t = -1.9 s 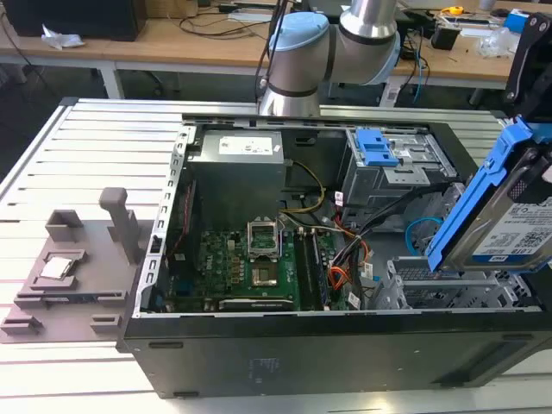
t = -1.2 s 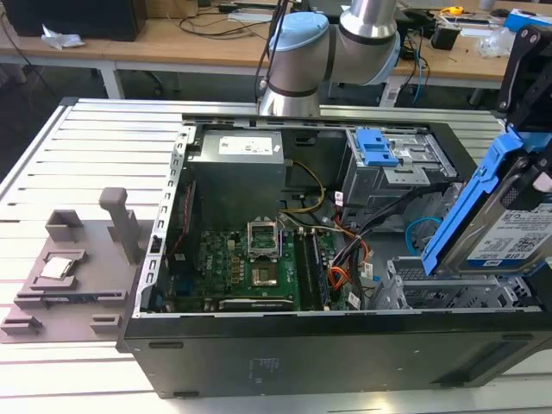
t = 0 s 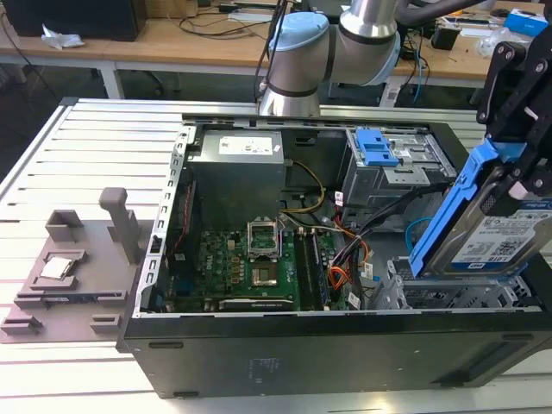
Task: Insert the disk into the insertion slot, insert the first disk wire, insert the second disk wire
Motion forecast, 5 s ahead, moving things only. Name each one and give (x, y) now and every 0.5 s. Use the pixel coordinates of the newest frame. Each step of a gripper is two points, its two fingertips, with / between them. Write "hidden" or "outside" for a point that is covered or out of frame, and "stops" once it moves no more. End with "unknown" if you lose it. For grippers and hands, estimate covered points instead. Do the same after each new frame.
hard disk in blue caddy: (494, 211) (492, 212) (490, 213) (489, 214) (487, 216) (484, 217) (480, 217) (477, 217) (473, 220) (470, 224) (466, 229)
gripper: (476, 184)/(491, 207) (473, 184)/(488, 207) (470, 185)/(484, 208) (468, 186)/(482, 210) (467, 189)/(480, 212) (463, 188)/(476, 210) (456, 187)/(468, 209) (453, 190)/(465, 212) (451, 193)/(463, 214) (448, 198)/(459, 219) (444, 203)/(455, 225)

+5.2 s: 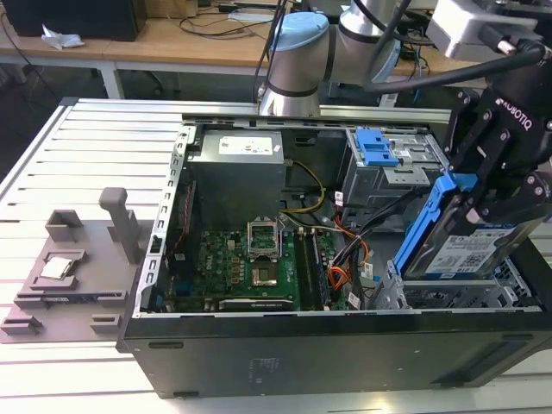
hard disk in blue caddy: (464, 231) (460, 236) (457, 240) (446, 261) (428, 298) stops
gripper: (443, 205)/(454, 227) (439, 211)/(450, 233) (436, 217)/(446, 239) (435, 218)/(445, 239) (435, 218)/(445, 240) (440, 228)/(440, 229) (440, 228)/(440, 229) (440, 228)/(440, 229) (440, 230)/(440, 231) (443, 237)/(443, 238) (450, 242)/(451, 243)

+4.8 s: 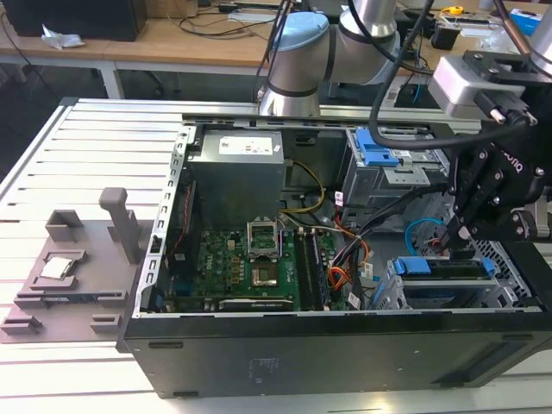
gripper: (448, 241)/(448, 241) (457, 245)/(457, 246) (465, 249)/(465, 249) (465, 248)/(465, 249) (462, 244)/(468, 255) (461, 241)/(469, 257) (457, 240)/(468, 262) (453, 238)/(463, 259) (451, 240)/(461, 261) (451, 240)/(461, 261) (455, 248)/(457, 253)

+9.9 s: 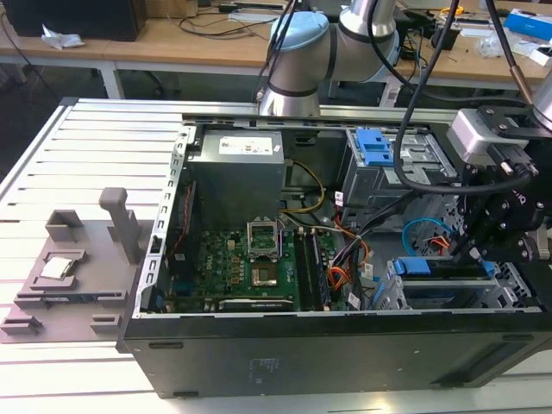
gripper: (457, 255)/(459, 259) (456, 252)/(461, 262) (467, 237)/(472, 248) (476, 232)/(477, 233) (480, 228)/(480, 229) (480, 228)/(480, 228) (480, 228)/(480, 228) (479, 226)/(481, 231) (471, 217)/(482, 236) (464, 216)/(476, 235) (455, 216)/(467, 235)

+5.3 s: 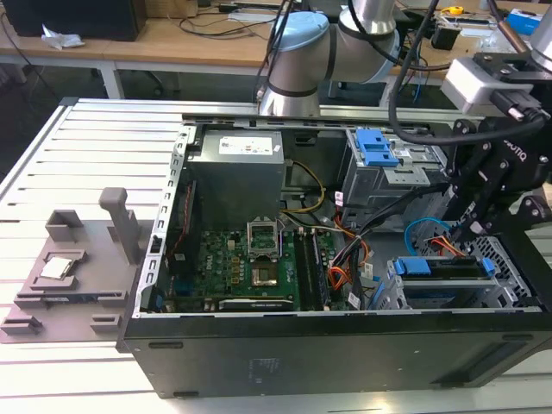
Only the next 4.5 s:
gripper: (447, 217)/(459, 236) (444, 220)/(457, 239) (448, 227)/(452, 232) (451, 233)/(454, 237) (450, 245)/(453, 250) (447, 249)/(450, 254) (446, 251)/(448, 256) stops

